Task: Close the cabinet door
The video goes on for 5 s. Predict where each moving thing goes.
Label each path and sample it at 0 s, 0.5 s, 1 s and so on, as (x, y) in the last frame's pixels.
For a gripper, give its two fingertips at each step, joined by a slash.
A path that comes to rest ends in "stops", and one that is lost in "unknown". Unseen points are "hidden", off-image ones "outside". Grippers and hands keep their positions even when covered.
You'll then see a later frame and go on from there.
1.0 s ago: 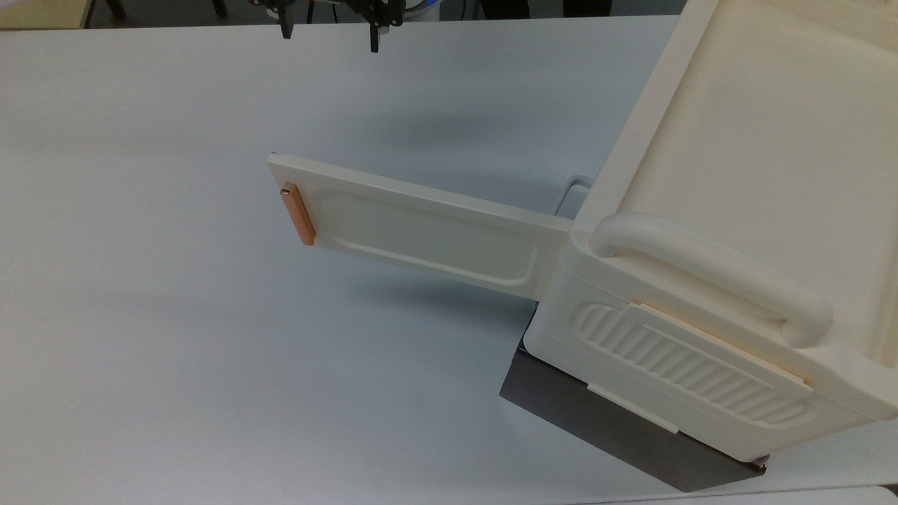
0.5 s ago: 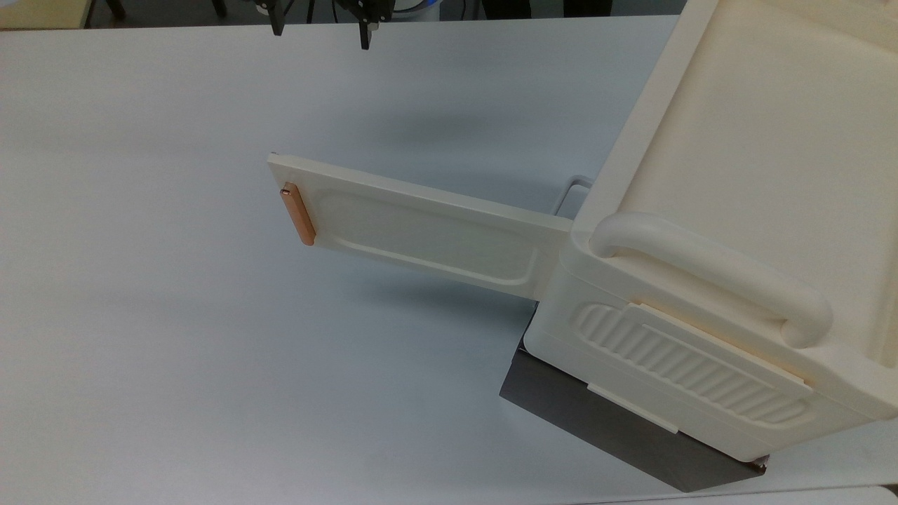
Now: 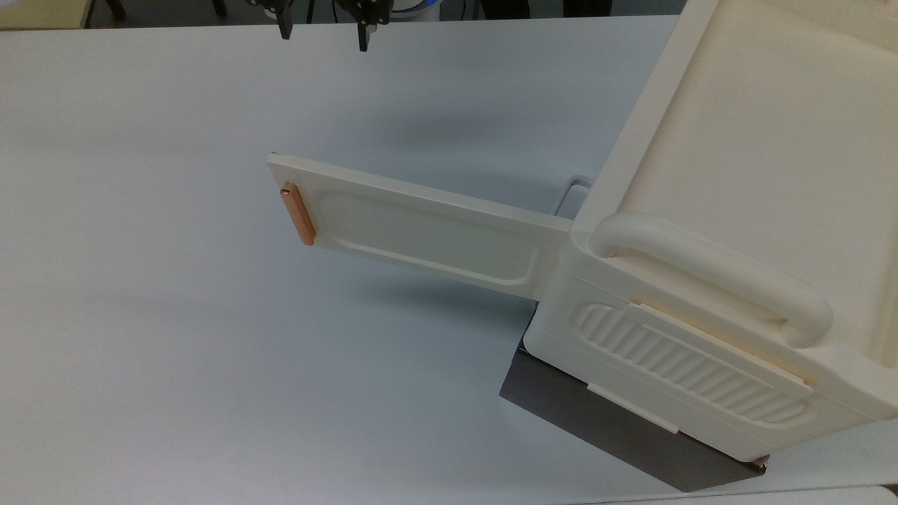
cream cabinet door with orange handle: (425, 229) (425, 229) (425, 229) (425, 229) (425, 229) (438, 214) (462, 186) (540, 152) (592, 146) (613, 149) (614, 150)
gripper: (293, 38)/(364, 49) (326, 51)/(333, 52) (333, 58)/(334, 59) (303, 83)/(304, 83) (274, 160)/(275, 160) (287, 182)/(288, 182) (330, 154)/(331, 154) (420, 113)/(421, 113) (569, 83)/(570, 83) (642, 68)/(643, 67) (638, 72)/(639, 72)

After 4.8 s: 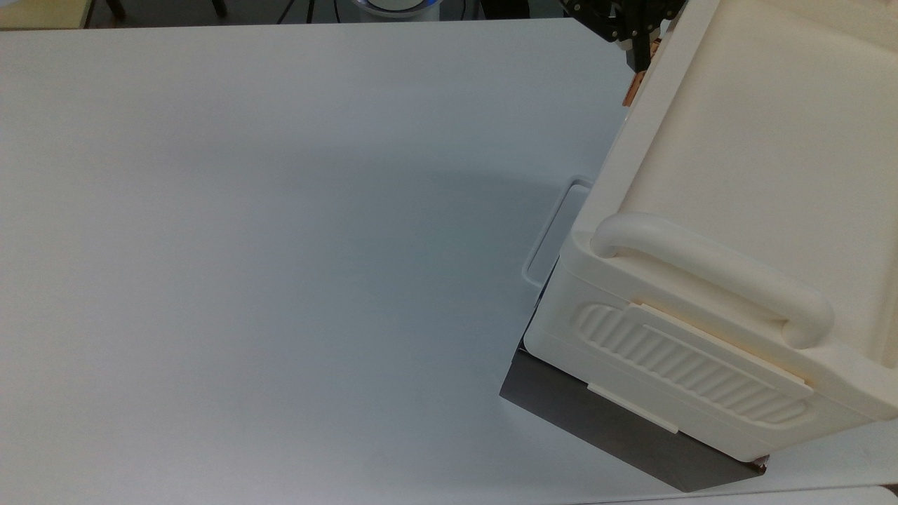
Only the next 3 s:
gripper: (641, 69)/(642, 69) (631, 71)/(632, 70) (629, 75)/(630, 74) (644, 70)/(645, 69) (646, 68)/(647, 67) (537, 85)/(538, 85) (354, 78)/(355, 78)

